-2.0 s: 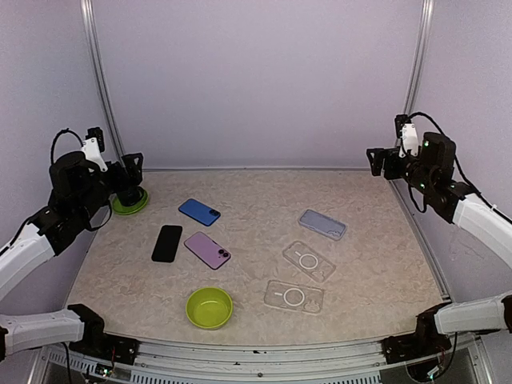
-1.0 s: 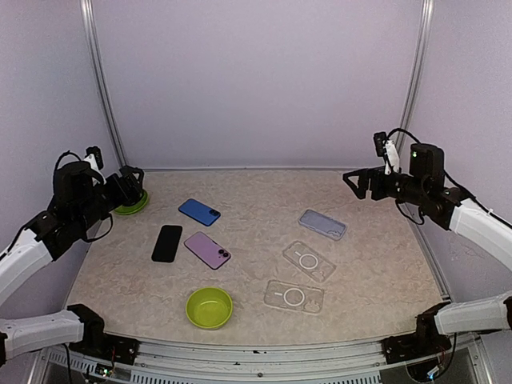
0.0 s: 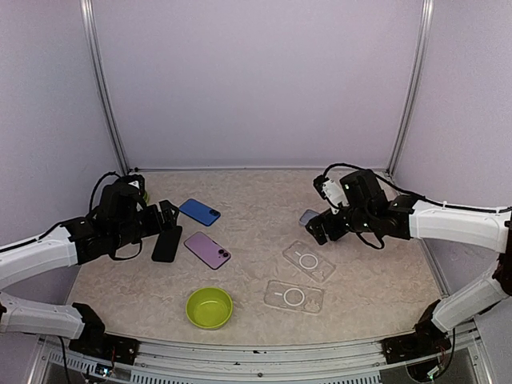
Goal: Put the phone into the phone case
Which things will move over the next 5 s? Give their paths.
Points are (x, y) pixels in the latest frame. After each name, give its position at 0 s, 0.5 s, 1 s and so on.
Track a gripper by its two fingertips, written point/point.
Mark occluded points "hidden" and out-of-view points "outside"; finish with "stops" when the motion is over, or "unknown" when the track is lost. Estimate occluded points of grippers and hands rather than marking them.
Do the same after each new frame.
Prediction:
robot's left gripper: (148, 219)/(177, 210) (148, 233)/(176, 224) (148, 241)/(175, 232) (147, 239)/(174, 229) (145, 236)/(172, 225) (145, 236)/(172, 225) (145, 237)/(172, 225) (142, 236)/(169, 225) (137, 227)/(166, 216) (132, 220)/(162, 211) (130, 221)/(161, 212)
robot's right gripper: (307, 227)/(334, 211) (280, 242)/(306, 220) (245, 248)/(271, 225) (216, 257)/(240, 234) (205, 263)/(230, 242) (206, 267)/(230, 248) (207, 267)/(230, 249) (208, 264)/(225, 251) (206, 265)/(226, 246) (204, 267)/(224, 247) (209, 268)/(224, 251)

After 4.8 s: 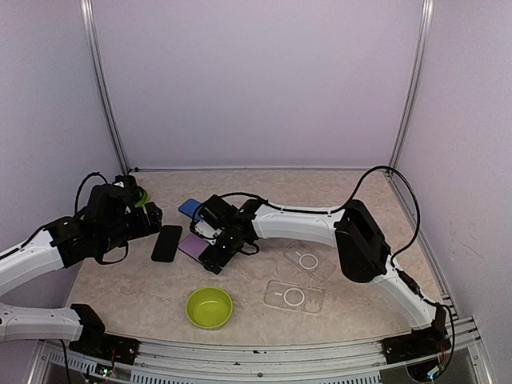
purple phone with black screen: (201, 251) (211, 256) (222, 261) (231, 265) (230, 264) (230, 264) (231, 261) stops
robot's left gripper: (130, 221)/(161, 212) (130, 221)/(161, 212) (130, 221)/(162, 215) (129, 221)/(161, 216) (129, 222)/(161, 216) (133, 208)/(166, 210) (166, 203)/(191, 227) (186, 214)/(197, 249) (202, 235)/(203, 265) (210, 242)/(208, 264) (216, 245)/(215, 260)
robot's right gripper: (208, 268)/(226, 248) (211, 269)/(224, 253) (240, 277)/(249, 259) (245, 281)/(254, 258) (241, 277)/(248, 259) (242, 275)/(248, 258) (246, 267)/(253, 253) (246, 266)/(252, 255) (243, 267)/(248, 256) stops

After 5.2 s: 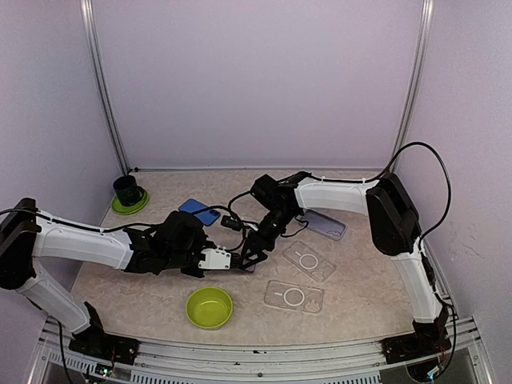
purple phone with black screen: (230, 258) (230, 257) (228, 254) (231, 240) (242, 237) (254, 238) (259, 218) (247, 239) (251, 241) (253, 236) (250, 229)
robot's left gripper: (216, 249)/(215, 258) (215, 255)/(214, 260) (213, 257)/(213, 260) (216, 240)/(216, 243) (228, 233)/(230, 236) (237, 242)/(238, 244) (243, 221)/(244, 223) (228, 243)/(229, 245) (234, 250)/(234, 252) (238, 238)/(239, 239) (227, 221)/(232, 232)
robot's right gripper: (241, 267)/(244, 258) (242, 266)/(245, 258) (243, 248)/(249, 236) (253, 229)/(265, 212) (273, 237)/(286, 218) (277, 235)/(283, 210) (272, 226)/(270, 204) (282, 234)/(279, 215) (271, 240)/(263, 225) (265, 231)/(264, 230) (262, 220)/(260, 218)

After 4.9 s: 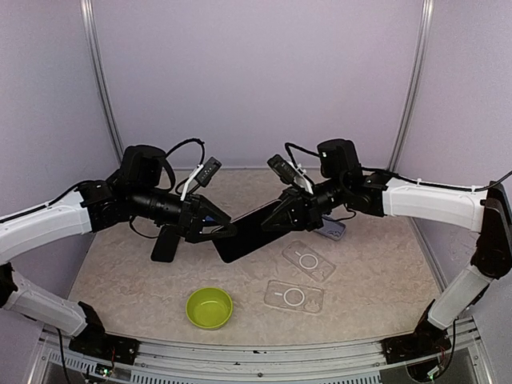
purple phone with black screen: (250, 231) (245, 215) (239, 218) (233, 218) (226, 210) (227, 211) (237, 210) (233, 207) (228, 207) (223, 207) (221, 210)
robot's left gripper: (230, 221)/(236, 232) (221, 203)/(227, 212) (216, 210)/(222, 217) (217, 226)/(222, 231) (212, 215)/(213, 216) (218, 219)/(219, 219) (225, 216)/(227, 216) (222, 211)/(223, 211) (216, 214)/(218, 214) (212, 211)/(214, 211) (209, 215)/(210, 216)
robot's right gripper: (262, 226)/(261, 224) (255, 208)/(255, 207) (249, 216)/(249, 215) (244, 216)/(244, 215) (236, 208)/(236, 206) (269, 198)/(275, 195) (302, 202)/(324, 208) (327, 216)/(348, 225) (330, 228)/(347, 234) (332, 227)/(345, 232) (336, 231)/(346, 235)

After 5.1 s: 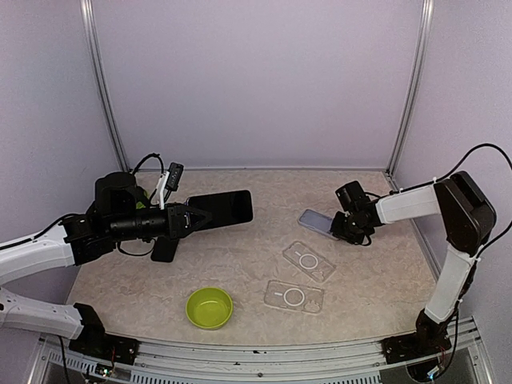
purple phone with black screen: (220, 210) (218, 214) (206, 213) (197, 214) (196, 225) (201, 242) (217, 244) (220, 245) stops
lavender phone case: (322, 224) (310, 215) (258, 204) (234, 232) (232, 247) (235, 254) stops
robot's left gripper: (209, 215)/(210, 216) (207, 219)/(209, 219) (197, 218)/(199, 218) (188, 217)/(190, 217) (188, 229)/(190, 228) (197, 248)/(199, 248) (213, 250)/(215, 249) (215, 248)/(217, 247) (216, 251)/(218, 249) (218, 251)/(220, 249) (215, 247)/(217, 246)
robot's right gripper: (337, 232)/(344, 235) (332, 222)/(332, 222) (282, 209)/(283, 209) (261, 232)/(261, 232) (257, 247)/(261, 247) (255, 252)/(274, 252) (253, 232)/(279, 234) (240, 235)/(263, 236) (238, 241)/(260, 242) (237, 243)/(259, 245) (237, 247)/(258, 248)

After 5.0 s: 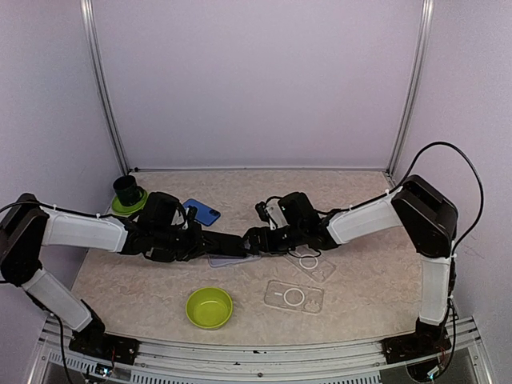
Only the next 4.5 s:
purple phone with black screen: (222, 244) (222, 246) (223, 246) (226, 247) (226, 250) (226, 252) (227, 254) stops
lavender phone case: (234, 253) (234, 254) (234, 254) (234, 254) (234, 258) (232, 261) (231, 263) (232, 264) stops
robot's left gripper: (215, 247)/(217, 246) (216, 250)/(218, 248) (218, 250)/(219, 249) (220, 251)/(222, 250) (223, 253)/(224, 252) (222, 255)/(224, 253) (219, 259)/(220, 257) (222, 259)/(223, 257) (224, 262)/(225, 260) (226, 263)/(226, 261)

